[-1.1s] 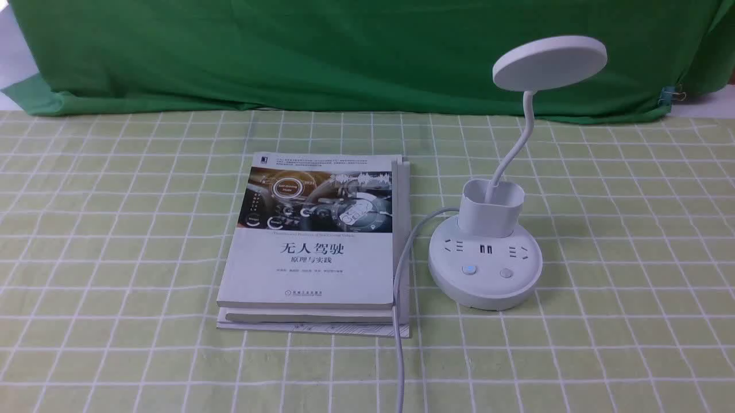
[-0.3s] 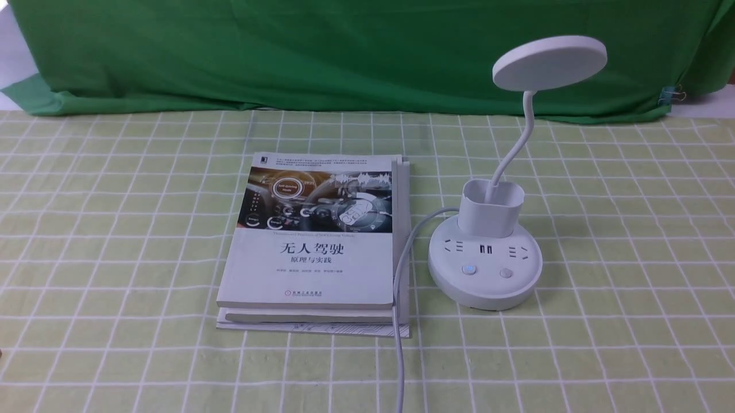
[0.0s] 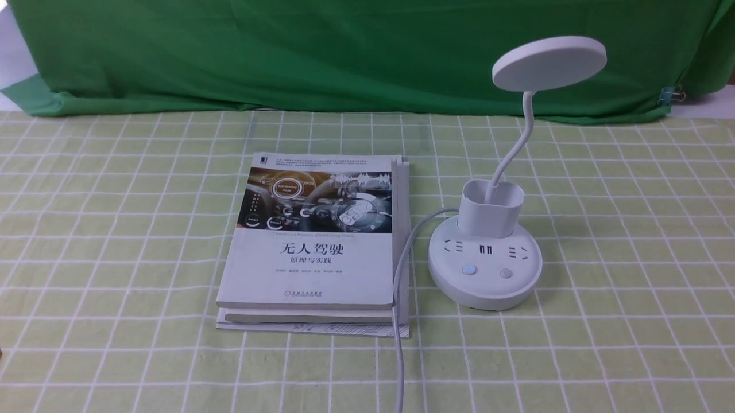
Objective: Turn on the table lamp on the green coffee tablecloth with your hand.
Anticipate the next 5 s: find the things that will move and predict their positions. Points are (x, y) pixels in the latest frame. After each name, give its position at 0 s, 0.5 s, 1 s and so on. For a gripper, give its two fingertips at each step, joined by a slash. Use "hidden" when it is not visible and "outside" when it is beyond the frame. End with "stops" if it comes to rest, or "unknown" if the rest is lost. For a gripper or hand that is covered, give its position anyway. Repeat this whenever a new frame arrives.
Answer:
robot's right gripper: outside outside (722, 306)/(726, 306) (526, 274)/(528, 273) (503, 265)/(506, 264) (504, 259)/(506, 258) (503, 251)/(506, 250) (549, 297)/(551, 296) (615, 310)/(619, 309) outside outside

